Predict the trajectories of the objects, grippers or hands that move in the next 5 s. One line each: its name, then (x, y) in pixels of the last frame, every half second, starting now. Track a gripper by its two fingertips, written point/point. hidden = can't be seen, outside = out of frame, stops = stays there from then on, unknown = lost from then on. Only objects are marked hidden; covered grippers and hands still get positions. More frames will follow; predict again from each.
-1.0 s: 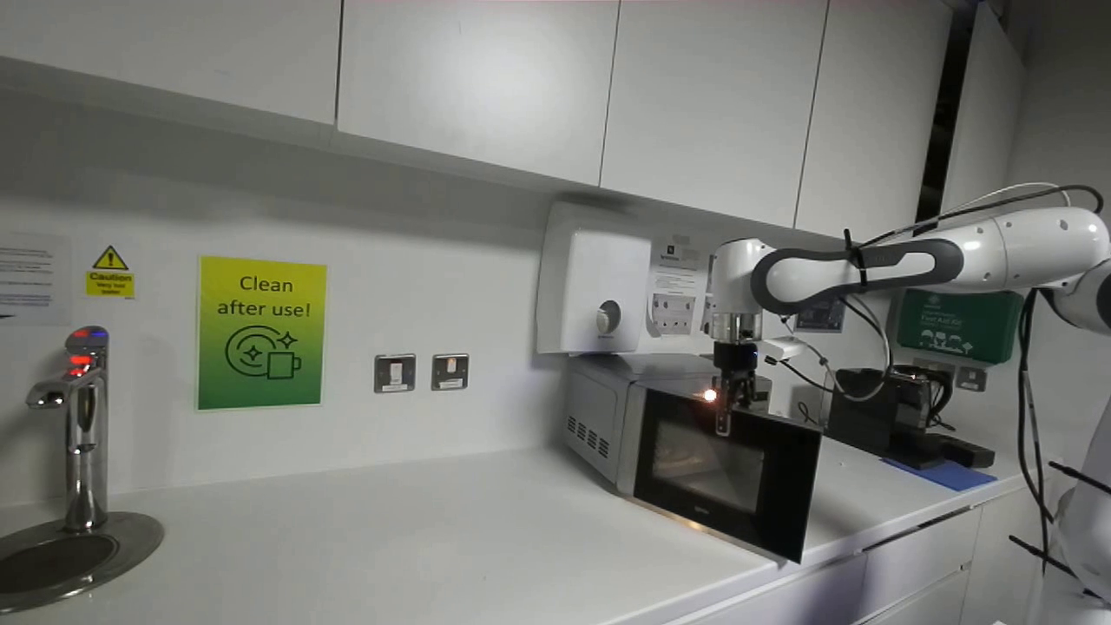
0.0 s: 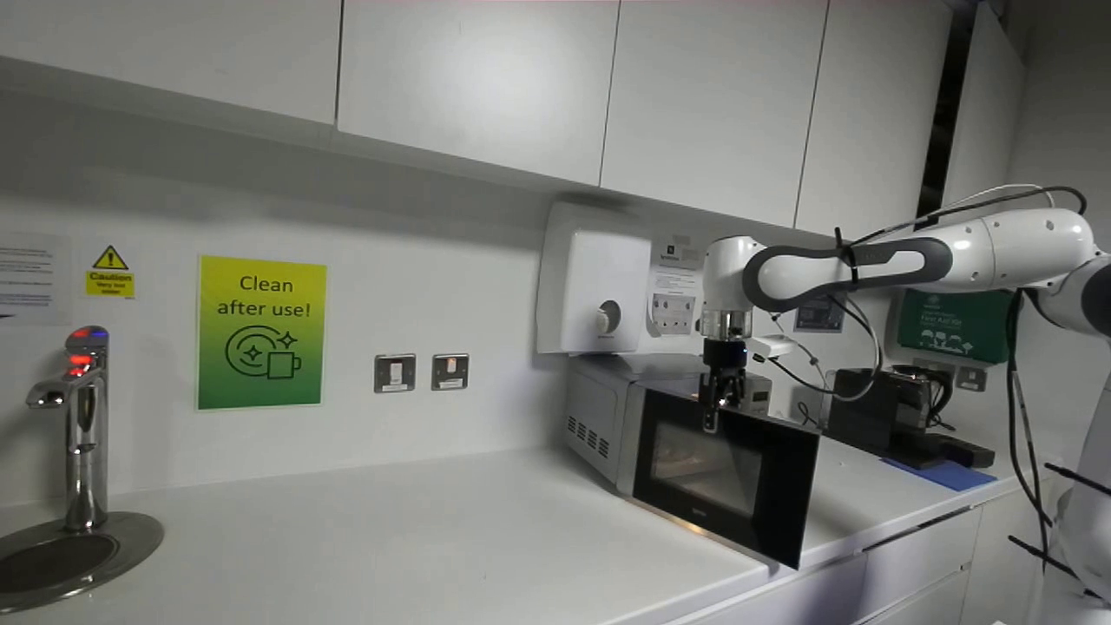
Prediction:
gripper: (731, 423)/(711, 432) (723, 423)/(701, 431) (717, 423)/(696, 431) (710, 422)/(688, 429) (703, 421)/(680, 429) (697, 423)/(674, 431) (694, 422)/(671, 431) (690, 413)/(665, 421) (689, 403)/(662, 410) (687, 387)/(659, 392) (693, 361)/(665, 364)

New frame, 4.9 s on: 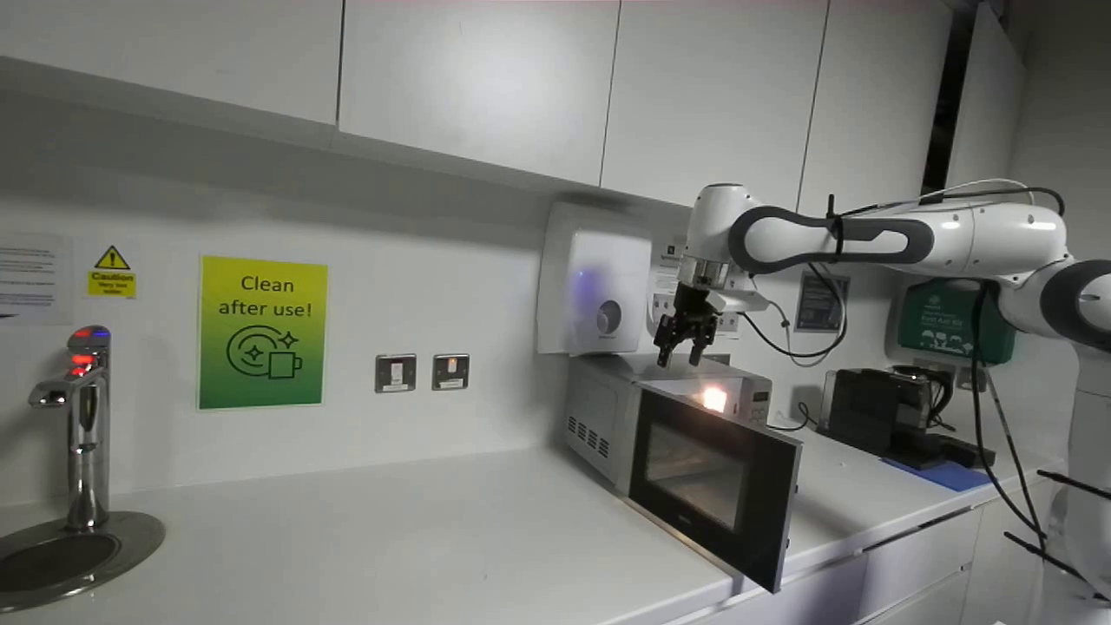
gripper: (692, 365)/(663, 369) (707, 346)/(677, 347) (732, 330)/(701, 331) (757, 327)/(726, 327) (778, 324)/(745, 324) (793, 326)/(758, 323) (797, 330)/(763, 326) (805, 333)/(771, 328) stops

